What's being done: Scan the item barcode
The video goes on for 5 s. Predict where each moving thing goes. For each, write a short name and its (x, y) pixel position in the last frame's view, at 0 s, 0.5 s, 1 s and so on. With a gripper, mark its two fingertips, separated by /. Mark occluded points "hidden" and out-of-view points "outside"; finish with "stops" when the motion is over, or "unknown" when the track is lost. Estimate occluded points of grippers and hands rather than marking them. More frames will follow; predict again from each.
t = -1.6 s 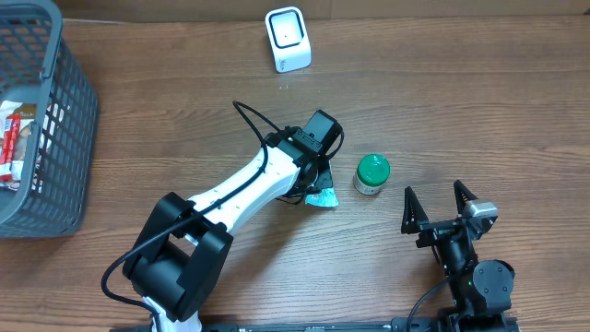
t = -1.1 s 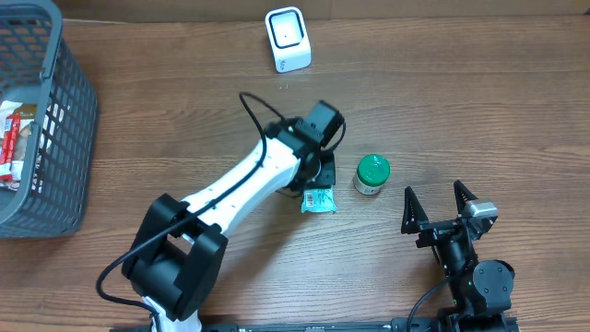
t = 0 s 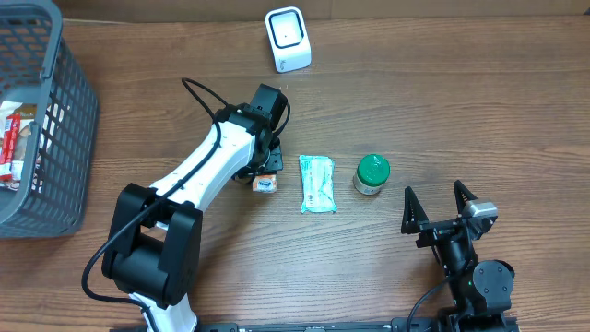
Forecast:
small orange packet: (265, 175) (265, 175) (265, 175) (265, 175) (265, 177) (262, 183) (263, 183) (268, 183) hidden (297, 180) (297, 180)
robot's left gripper: (253, 170)/(266, 168) (253, 176)/(264, 175) (254, 168)/(266, 167) (256, 172)/(269, 171) (258, 178)/(269, 178) (253, 164)/(271, 163) (243, 173)/(257, 171) (260, 185)/(272, 182) (291, 188)/(303, 186) (284, 177)/(299, 175) (287, 153)/(301, 151)

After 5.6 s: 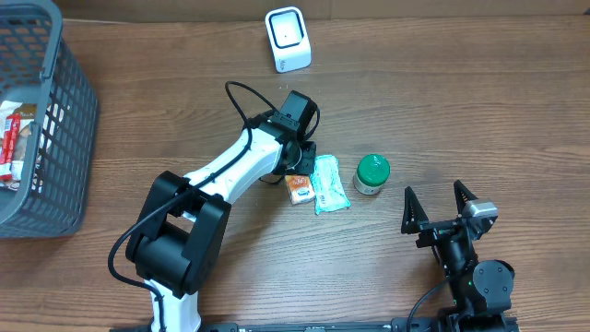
robot's left gripper: (293, 166)/(306, 166) (292, 167)/(305, 167) (278, 185)/(278, 185) (281, 181)/(283, 181) (283, 179)/(283, 179) (222, 95)/(223, 95) (15, 25)/(55, 14) outside outside/(28, 135) (2, 163)/(41, 152) (5, 165)/(42, 157)

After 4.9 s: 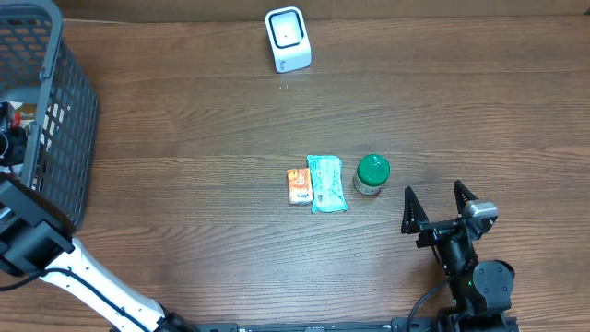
cream and brown snack pouch: (24, 147) (28, 152) (19, 125) (11, 97) (17, 66) (134, 82) (225, 145) (251, 173) (253, 182) stops
red and white stick packet: (10, 145) hidden hidden hidden hidden (135, 74) hidden hidden (230, 187) hidden hidden
robot's left gripper: (3, 164)/(42, 155) (27, 170)/(45, 166) (30, 166)/(32, 165) outside outside (140, 85)/(142, 84) (235, 151)/(236, 151) (251, 178)/(253, 177) (240, 183)/(261, 177) (239, 183)/(257, 178) (213, 178)/(225, 171)

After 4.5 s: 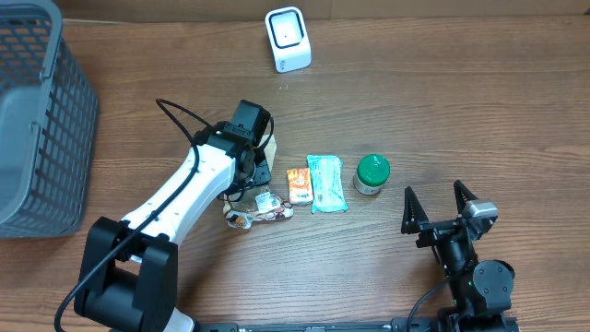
red and white stick packet: hidden hidden (216, 184) (216, 185) (215, 187) (208, 189) (212, 176) (236, 197) (244, 202) (241, 200) (232, 193)
robot's left gripper: (239, 183)/(257, 178) (213, 178)/(225, 171) (213, 186)/(221, 176) (217, 190)/(224, 180) (217, 194)/(223, 186) (218, 196)/(218, 196) (211, 170)/(211, 170) (252, 199)/(252, 199) (252, 209)/(252, 209) (241, 211)/(262, 208) (229, 187)/(262, 186)

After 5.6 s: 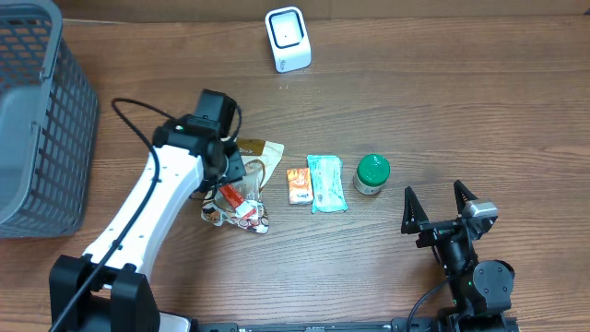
robot's left gripper: (215, 179)/(230, 174) (166, 172)/(205, 148) (134, 161)/(176, 140) (143, 139)/(189, 136) (127, 140)/(171, 132) stops
robot's right gripper: (409, 189)/(455, 183) (409, 189)/(455, 183) (409, 189)/(455, 183) (409, 189)/(455, 183) (400, 194)/(445, 182) (398, 198)/(439, 189) (440, 170)/(495, 172) (389, 117)/(433, 126) (377, 131)/(413, 153) (351, 152)/(394, 170) (353, 168)/(394, 184)

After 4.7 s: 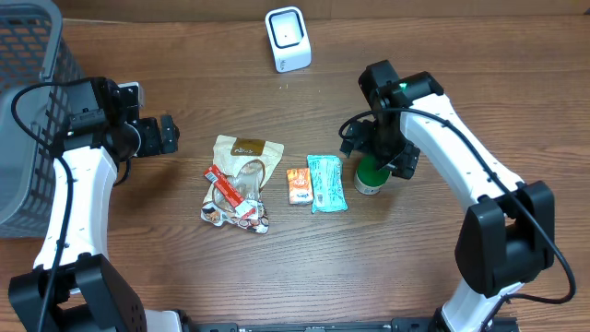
green-lidded jar: (372, 174) (371, 173) (366, 165) (363, 155) stops
robot's right gripper: (351, 157)/(394, 174) (356, 171)/(390, 184) (354, 161)/(382, 167) (353, 155)/(381, 158) (344, 144)/(385, 148) (345, 152)/(383, 155) (348, 155)/(382, 156) stops

